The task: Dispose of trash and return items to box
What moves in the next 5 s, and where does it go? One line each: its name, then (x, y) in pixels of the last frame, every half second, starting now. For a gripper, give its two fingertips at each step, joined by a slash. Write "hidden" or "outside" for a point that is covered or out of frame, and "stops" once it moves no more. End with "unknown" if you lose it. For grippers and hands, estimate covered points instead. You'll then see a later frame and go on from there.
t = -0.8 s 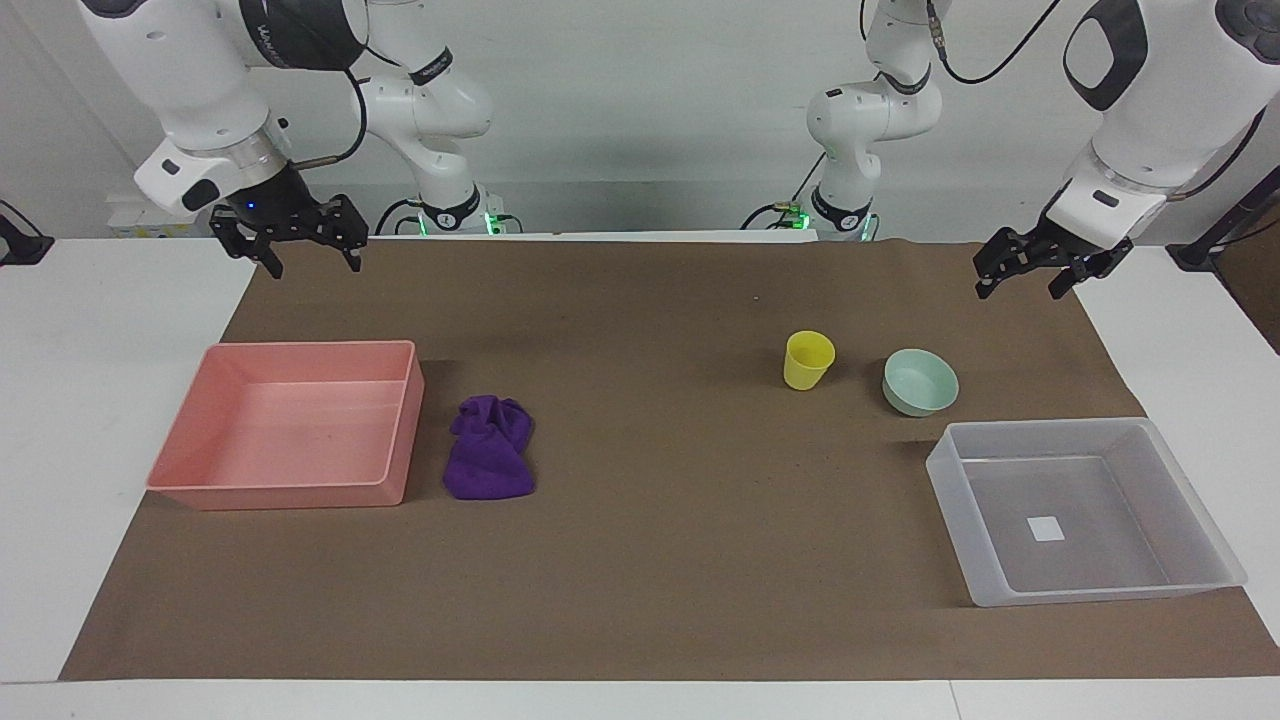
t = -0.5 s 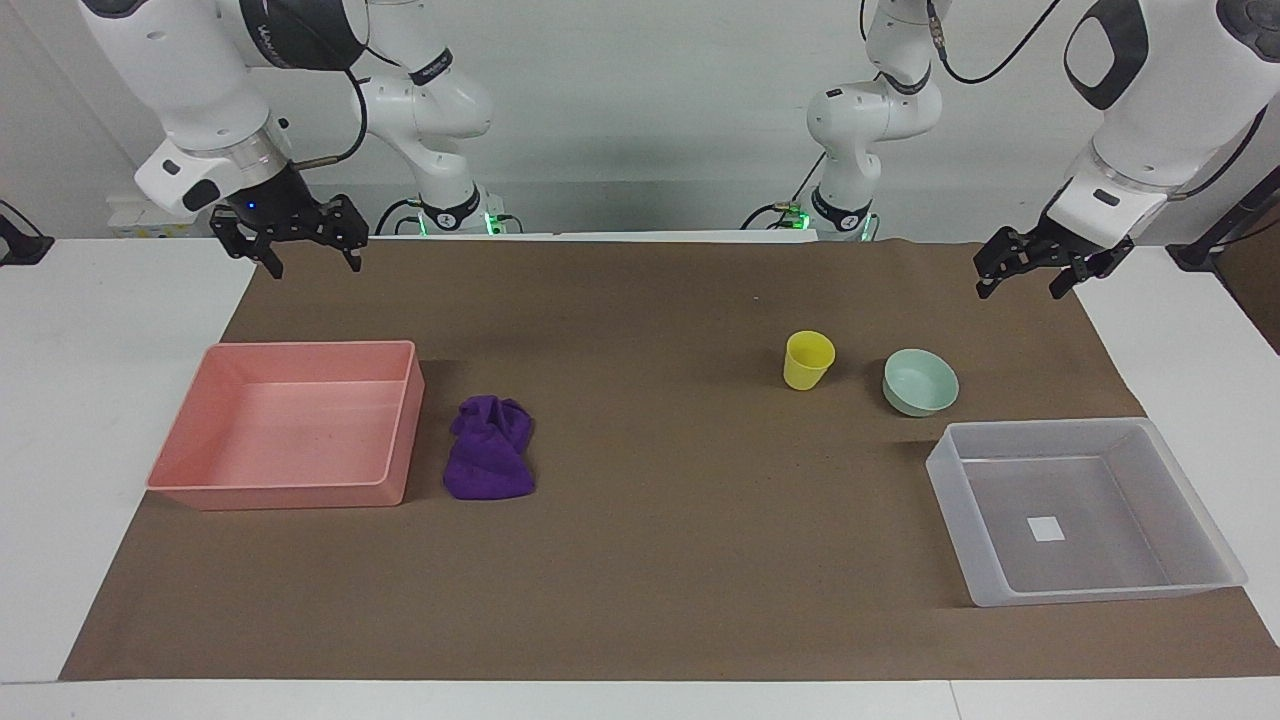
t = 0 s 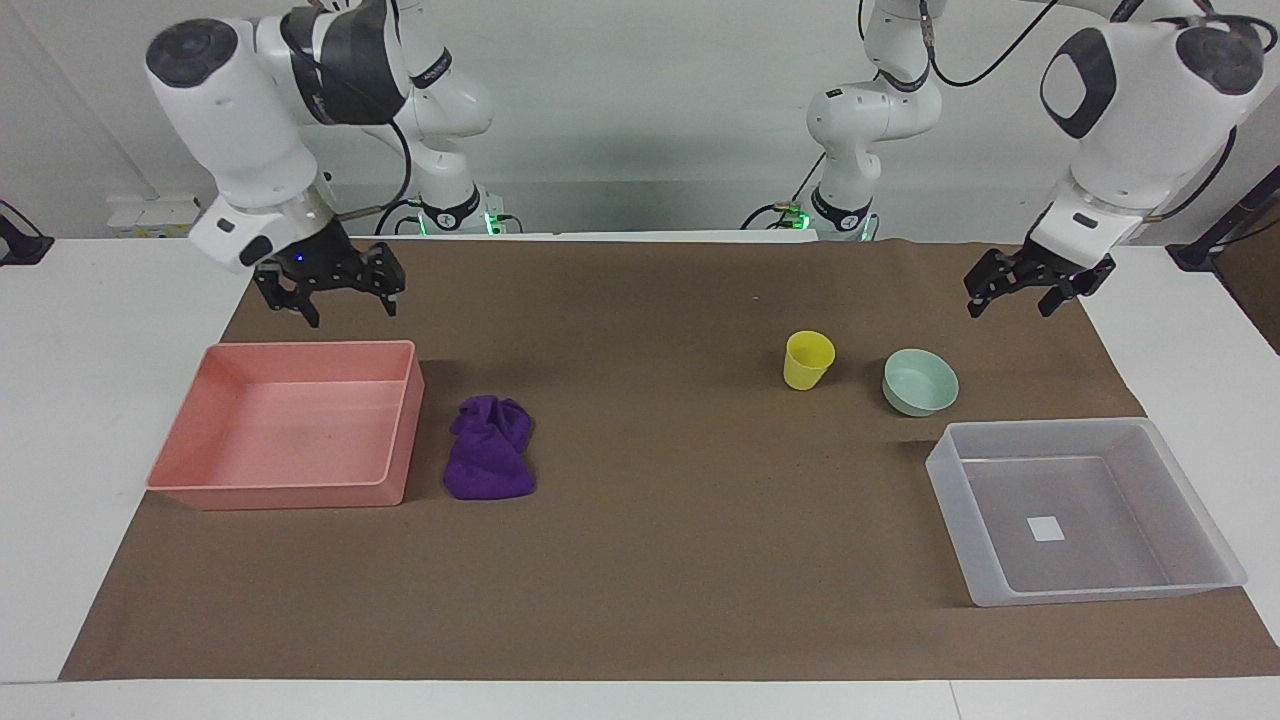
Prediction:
purple cloth: (490, 448) (490, 448) (490, 452) (483, 459) (430, 429) (352, 392) (342, 398) (357, 418) stops
pale green bowl: (920, 382) (920, 382) (911, 373) (936, 348) (1010, 378) (1055, 470) (1044, 502) stops
yellow cup: (808, 360) (808, 360) (808, 360) (808, 360) (808, 360) (808, 360) (808, 360) (808, 360) (808, 360) (808, 360) (835, 369)
robot's left gripper: (978, 313)/(1043, 310) (924, 356)/(974, 350) (921, 375)/(937, 373) (946, 363)/(951, 362) (1030, 351)/(1035, 350) (1091, 477)/(1095, 475) (1067, 498)/(1088, 490) (1023, 396)/(1076, 381) (834, 354)/(882, 340) (816, 359)/(839, 350) (834, 361)/(837, 360)
robot's right gripper: (320, 323)/(391, 313) (432, 420)/(494, 406) (467, 442)/(512, 431) (480, 444)/(484, 443) (435, 409)/(440, 409) (342, 363)/(347, 362) (336, 373)/(341, 373) (336, 390)/(365, 388) (318, 368)/(379, 360) (312, 318)/(378, 307) (298, 266)/(368, 255)

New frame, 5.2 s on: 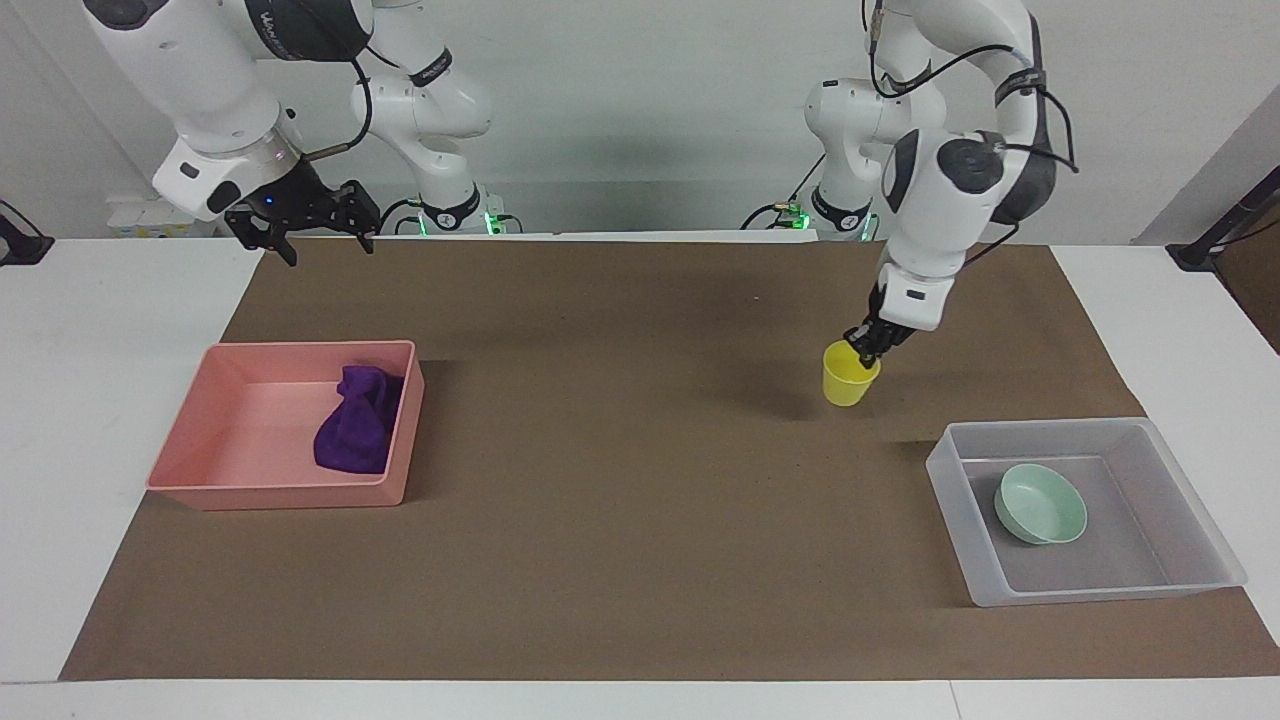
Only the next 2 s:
yellow cup: (848, 374) (1058, 456) (1047, 491) stops
robot's left gripper: (867, 366)/(869, 364) (1076, 439)/(1078, 437) (1073, 478)/(1074, 475) (1058, 464)/(1081, 436) (990, 337)/(1038, 311)

